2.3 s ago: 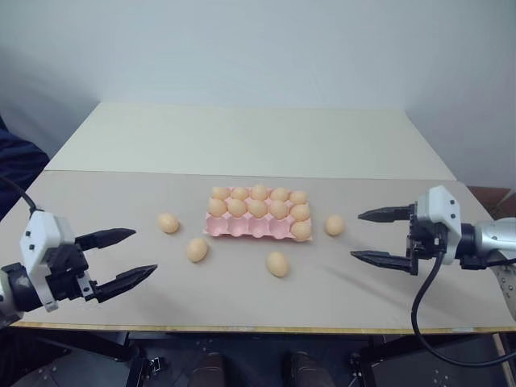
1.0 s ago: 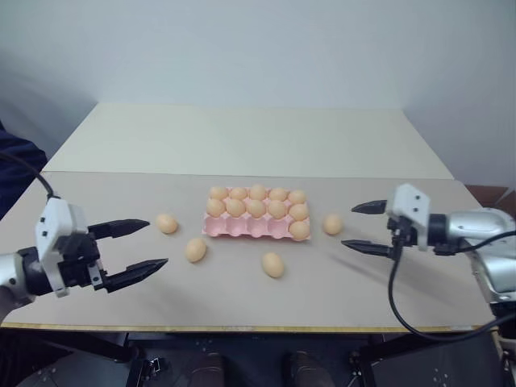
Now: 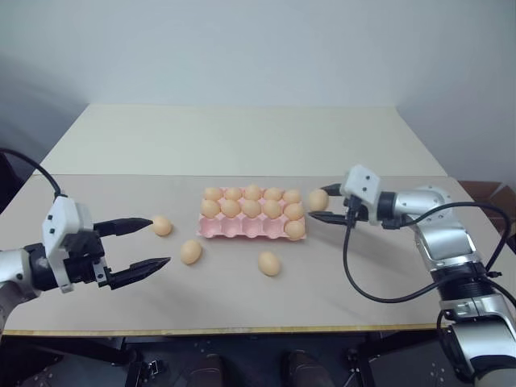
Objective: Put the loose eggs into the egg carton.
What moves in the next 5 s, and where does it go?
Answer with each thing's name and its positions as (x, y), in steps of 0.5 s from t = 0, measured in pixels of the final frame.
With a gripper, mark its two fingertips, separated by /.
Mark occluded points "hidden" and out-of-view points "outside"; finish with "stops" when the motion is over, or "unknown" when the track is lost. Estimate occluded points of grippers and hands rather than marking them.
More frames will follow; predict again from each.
brown egg: (318, 200) (278, 221) (278, 227) stops
brown egg: (269, 263) (270, 263) (273, 263) (274, 263) (274, 263) (275, 264) (265, 237) (256, 221) (255, 227) stops
left gripper: (154, 222)/(171, 258) (159, 223)/(175, 260) (150, 229)/(165, 264) (148, 228)/(164, 264) (150, 226)/(165, 262) (151, 224)/(166, 260) (150, 229)/(166, 264) (149, 232)/(165, 267) (143, 235)/(160, 270) (136, 235)/(153, 269) (143, 233)/(161, 265)
right gripper: (319, 189)/(308, 214) (280, 201)/(270, 229) (337, 206)/(328, 240) (328, 217)/(321, 252) (299, 230)/(294, 265) (270, 243)/(266, 278) (263, 223)/(257, 250) (258, 205)/(248, 231) (291, 204)/(279, 237) (344, 211)/(334, 248) (351, 217)/(342, 255)

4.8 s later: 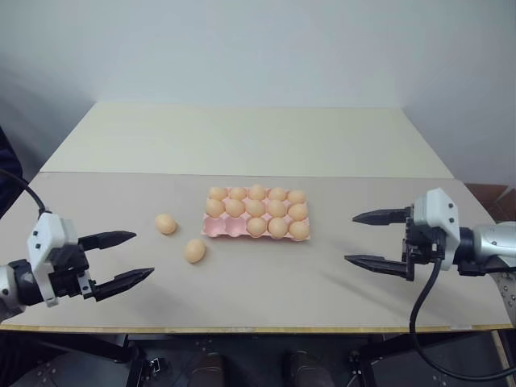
brown egg: (194, 251) (191, 248) (186, 245) (188, 230) (238, 214) (234, 225) stops
brown egg: (165, 224) (167, 223) (166, 223) (169, 223) hidden (167, 225) (168, 224) (168, 223) (168, 223) (179, 216) (204, 209)
left gripper: (137, 234)/(155, 268) (153, 234)/(170, 261) (170, 234)/(187, 253) (188, 220)/(204, 236) (231, 198)/(246, 216) (196, 186)/(216, 215) (162, 204)/(186, 231) (139, 217)/(165, 242) (162, 212)/(185, 230) (186, 205)/(202, 218) (211, 192)/(225, 209)
right gripper: (352, 219)/(343, 257) (348, 215)/(339, 254) (344, 212)/(334, 251) (343, 210)/(331, 249) (342, 207)/(329, 246) (344, 207)/(330, 245) (344, 204)/(332, 242) (345, 202)/(334, 240) stops

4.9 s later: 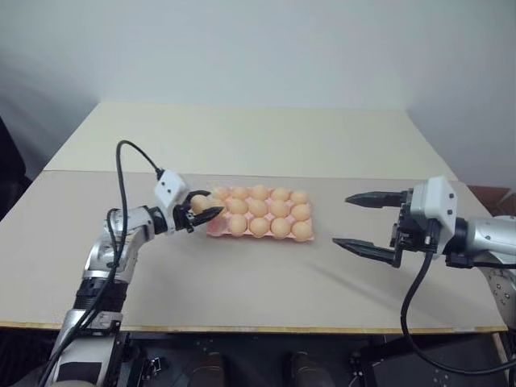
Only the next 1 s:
brown egg: (201, 205) (214, 225) (213, 226)
left gripper: (211, 193)/(224, 207) (210, 190)/(227, 214) (132, 207)/(154, 240)

